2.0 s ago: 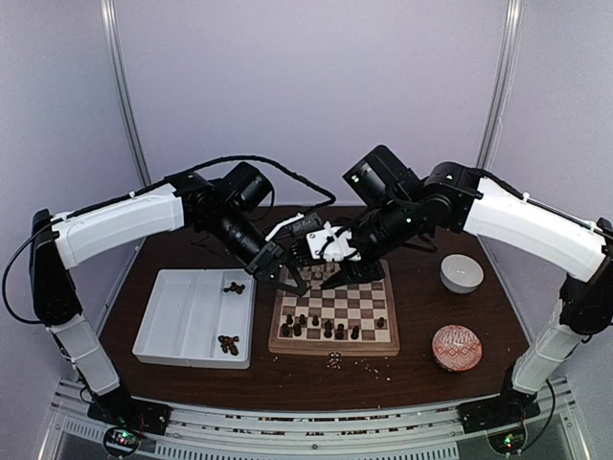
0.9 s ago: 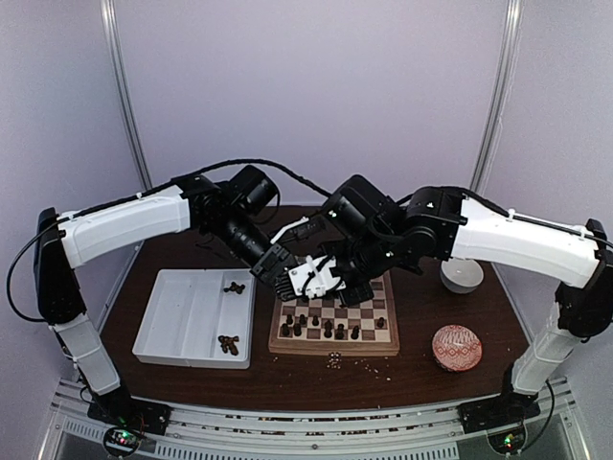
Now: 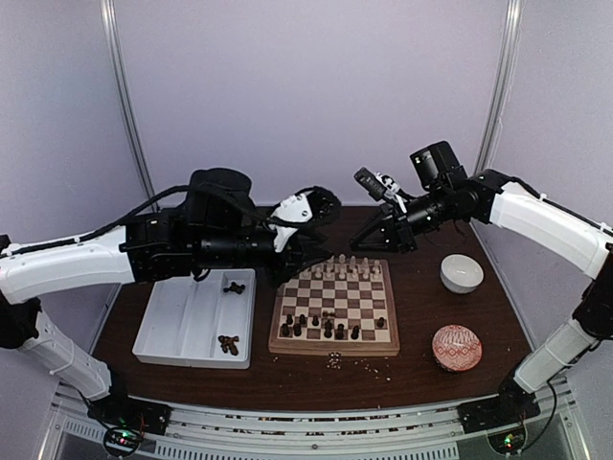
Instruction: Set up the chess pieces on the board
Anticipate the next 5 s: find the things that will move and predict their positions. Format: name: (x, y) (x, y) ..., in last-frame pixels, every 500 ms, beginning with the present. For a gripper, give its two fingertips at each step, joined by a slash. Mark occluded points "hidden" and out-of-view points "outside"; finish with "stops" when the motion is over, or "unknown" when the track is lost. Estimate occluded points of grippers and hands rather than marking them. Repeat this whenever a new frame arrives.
dark pawn: (328, 314) (287, 288) (286, 287) (286, 287) (288, 286) (290, 286) (291, 286) (292, 286) (304, 299) (318, 313) (316, 318)
dark pawn: (315, 320) (303, 332) stops
tall dark chess king: (328, 328) (341, 342) stops
robot's left gripper: (325, 240)/(330, 254) (298, 249)/(305, 260) (273, 269)/(284, 276) (284, 276)/(293, 282) (285, 286)/(289, 289) (292, 286)/(293, 286) (291, 275)/(298, 279) (292, 285)/(295, 287) (316, 297)/(318, 299) (319, 309)/(320, 311) (317, 315)/(319, 317)
robot's right gripper: (351, 247)/(351, 244) (364, 243)/(364, 240) (371, 277)/(373, 271) (374, 280)/(375, 272) (374, 281)/(375, 273) stops

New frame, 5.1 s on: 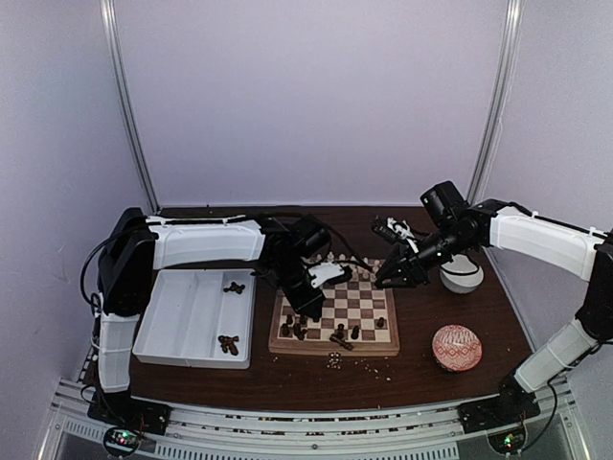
robot's left gripper: (317, 316)/(318, 318) (317, 318)/(319, 322) (314, 301)/(319, 308) (290, 323)/(296, 328) (249, 288)/(263, 293) (239, 279)/(252, 281) (246, 284)/(258, 286) (250, 287)/(262, 289) (251, 289)/(262, 291) stops
robot's right gripper: (376, 285)/(377, 277) (376, 286)/(377, 279) (376, 287)/(377, 279) (376, 287)/(376, 280) (327, 322)/(326, 310) (311, 335)/(309, 322) (310, 338)/(307, 324) (308, 341)/(306, 326) (309, 343)/(306, 330) (310, 348)/(307, 337) (306, 346)/(305, 337)

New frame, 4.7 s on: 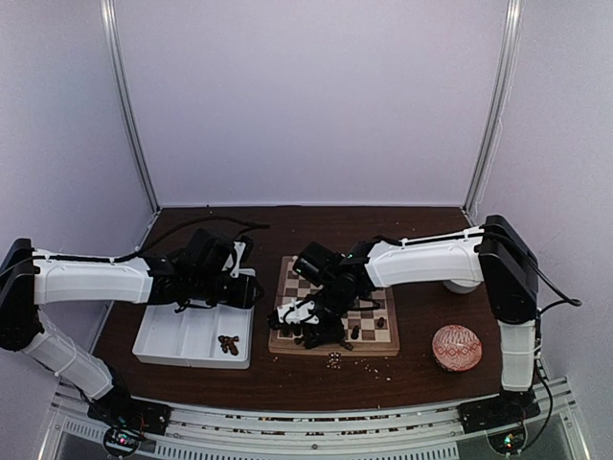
dark pawn: (299, 340) (298, 341) (299, 342) (313, 330) (346, 308) hidden (376, 303) stops
robot's left gripper: (251, 291)/(263, 293) (250, 293)/(262, 295) (249, 297)/(261, 299) (240, 302)/(251, 306) (253, 302)/(263, 310) (258, 309)/(268, 316) (260, 313)/(270, 320) (262, 310)/(273, 318) (268, 304)/(279, 311) stops
robot's right gripper: (308, 347)/(305, 336) (306, 346)/(305, 337) (302, 348)/(301, 341) (311, 345)/(310, 341) (362, 307)/(361, 304) (379, 301)/(377, 298) (383, 299)/(379, 292) (381, 291)/(377, 281) (374, 291)/(377, 282) (373, 298)/(377, 288) (378, 304)/(380, 299)

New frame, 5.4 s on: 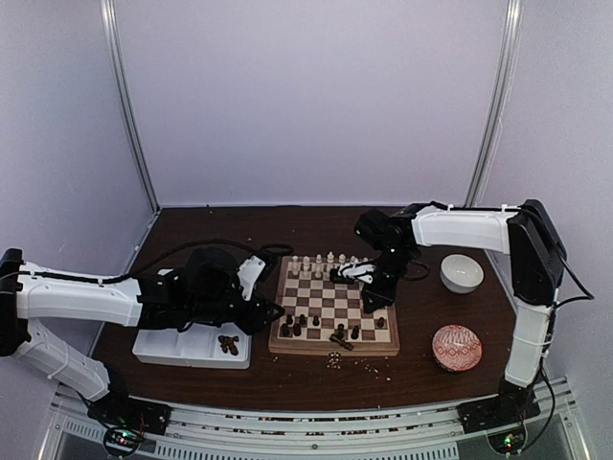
dark pawn: (368, 310) (333, 310) (329, 317) (329, 322) (329, 322) hidden hidden hidden hidden hidden hidden
tall dark chess king: (341, 342) (341, 342) (341, 342) (341, 342) (341, 342) (341, 342) (341, 342) (343, 342) (345, 341) (343, 343) (341, 316)
robot's left gripper: (273, 304)/(283, 311) (268, 304)/(279, 312) (267, 305)/(277, 312) (267, 305)/(278, 312) (300, 298)/(307, 314) (328, 334)/(330, 350) (332, 331)/(333, 347) (333, 335)/(334, 350) (336, 336)/(337, 346) (332, 343)/(332, 348) (332, 316)/(334, 321)
robot's right gripper: (367, 311)/(368, 308) (331, 311)/(332, 307) (330, 322)/(331, 318) (329, 326)/(331, 317) (367, 281)/(369, 269) (393, 335)/(392, 322) (392, 332)/(392, 320) (392, 333)/(391, 322) (391, 334)/(391, 323) (390, 327)/(390, 316) (372, 291)/(373, 282)

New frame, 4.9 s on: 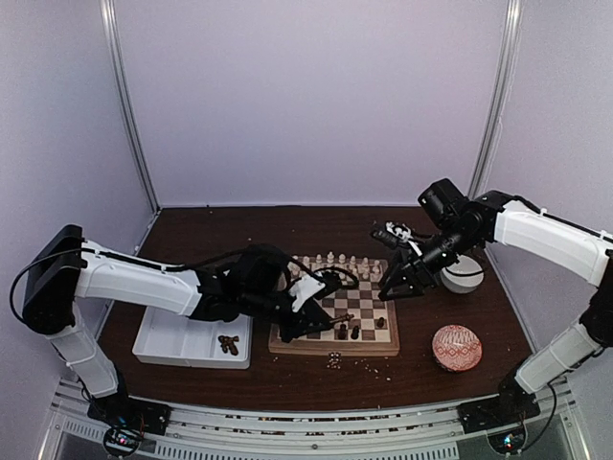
tall dark chess king: (340, 319) (344, 302) (345, 299) (338, 301) (329, 321) (328, 329) stops
robot's left gripper: (329, 322)/(331, 326) (338, 303)/(341, 307) (339, 301)/(342, 305) (309, 291)/(318, 300) (235, 262)/(248, 268) (227, 273)/(240, 278) (226, 278)/(239, 283) (220, 293)/(234, 297) (213, 289)/(223, 290) (237, 281)/(245, 282) (238, 291)/(245, 293)
robot's right gripper: (380, 298)/(380, 287) (358, 293)/(359, 290) (351, 296)/(352, 295) (349, 288)/(350, 286) (326, 324)/(327, 319) (330, 330)/(330, 325) (328, 333)/(328, 326) (327, 318)/(328, 302) (367, 294)/(369, 281) (375, 288)/(377, 277) (375, 288)/(376, 277)

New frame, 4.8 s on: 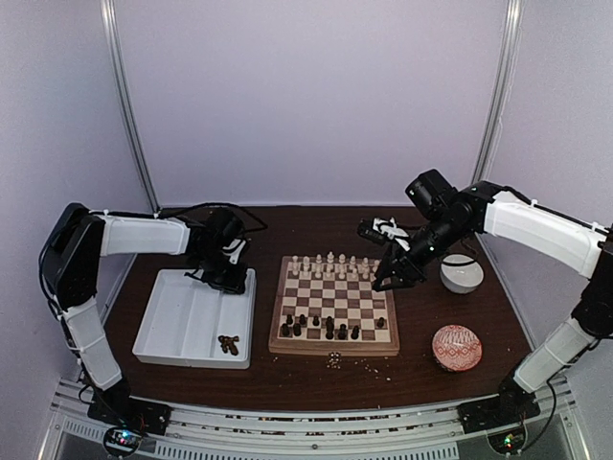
dark pawn: hidden hidden (230, 292) (229, 301) (231, 305) (228, 306) hidden hidden hidden (297, 282) (318, 287)
robot's left gripper: (235, 289)/(244, 291) (237, 289)/(245, 291) (233, 276)/(243, 278) (232, 284)/(243, 287) (235, 285)/(242, 287) (227, 294)/(238, 295) (225, 306)/(236, 308) (228, 307)/(233, 307) (239, 292)/(243, 294) (299, 285)/(302, 289) (315, 285)/(319, 289)
robot's right gripper: (375, 288)/(377, 277) (374, 290)/(375, 279) (372, 293)/(374, 283) (372, 295)/(373, 285) (372, 297)/(373, 287) (372, 300)/(372, 291) (372, 301)/(373, 291) (372, 301)/(373, 292) (368, 269)/(371, 262) (333, 274)/(336, 273) (320, 287)/(322, 288)

